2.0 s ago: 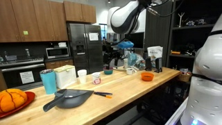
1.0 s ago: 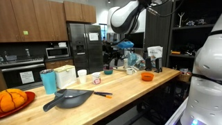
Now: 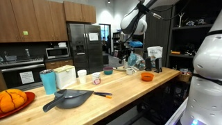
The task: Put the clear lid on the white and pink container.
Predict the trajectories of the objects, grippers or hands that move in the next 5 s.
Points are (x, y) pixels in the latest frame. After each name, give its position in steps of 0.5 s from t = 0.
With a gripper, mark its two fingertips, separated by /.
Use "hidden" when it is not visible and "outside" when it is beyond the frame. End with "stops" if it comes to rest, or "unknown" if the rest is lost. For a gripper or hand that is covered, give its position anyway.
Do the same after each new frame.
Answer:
gripper: (126, 62)/(120, 64) (127, 62)/(123, 64) (124, 64)/(122, 67) (124, 69)/(123, 72) (124, 69)/(123, 72) (124, 69)/(123, 73) (124, 70)/(123, 73) (122, 72)/(122, 75) (121, 74)/(121, 77) (121, 76)/(121, 79) (121, 78)/(121, 81)

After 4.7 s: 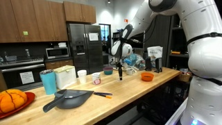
clear round lid: (117, 80) (117, 80) (117, 80) (117, 80) (116, 80) (116, 80) (113, 73) (111, 66) (108, 59) (107, 57) (106, 56)
gripper: (121, 77)/(121, 80) (120, 78)/(121, 81) (120, 80)/(121, 83) (120, 81)/(120, 82) (120, 82)/(120, 82) (120, 82)/(120, 82) (118, 77)/(118, 77) (114, 68)/(114, 68) (111, 58)/(111, 58) (110, 56)/(110, 56) (110, 56)/(110, 56)

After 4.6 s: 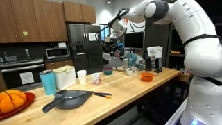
clear round lid: (107, 57) (106, 56) (103, 54) (99, 52) (100, 53) (102, 56) (103, 62) (104, 71) (106, 79) (107, 83) (107, 82)
gripper: (110, 56)/(110, 56) (110, 56)/(110, 56) (108, 55)/(109, 55) (103, 49)/(104, 49) (104, 53)/(104, 53) (108, 54)/(108, 54) (106, 60)/(106, 60) (108, 69)/(108, 69) (110, 76)/(110, 76) (112, 82)/(112, 82) (113, 82)/(113, 82)

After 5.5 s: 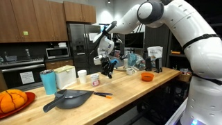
clear round lid: (106, 81) (105, 75) (106, 75) (108, 76) (110, 75) (110, 73) (107, 74) (102, 73) (98, 73) (93, 72) (94, 71)
gripper: (111, 79)/(111, 78) (109, 74)/(109, 74) (110, 75)/(110, 75) (113, 75)/(113, 75) (114, 74)/(114, 74) (115, 72)/(115, 72) (111, 74)/(111, 74) (104, 78)/(105, 78) (101, 76)/(101, 76) (98, 73)/(98, 73) (98, 72)/(98, 72)

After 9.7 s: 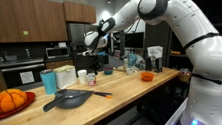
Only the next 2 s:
gripper: (97, 75)/(97, 75) (96, 75)/(96, 75) (93, 75)/(98, 75) (90, 72)/(98, 72) (90, 72)/(99, 73)

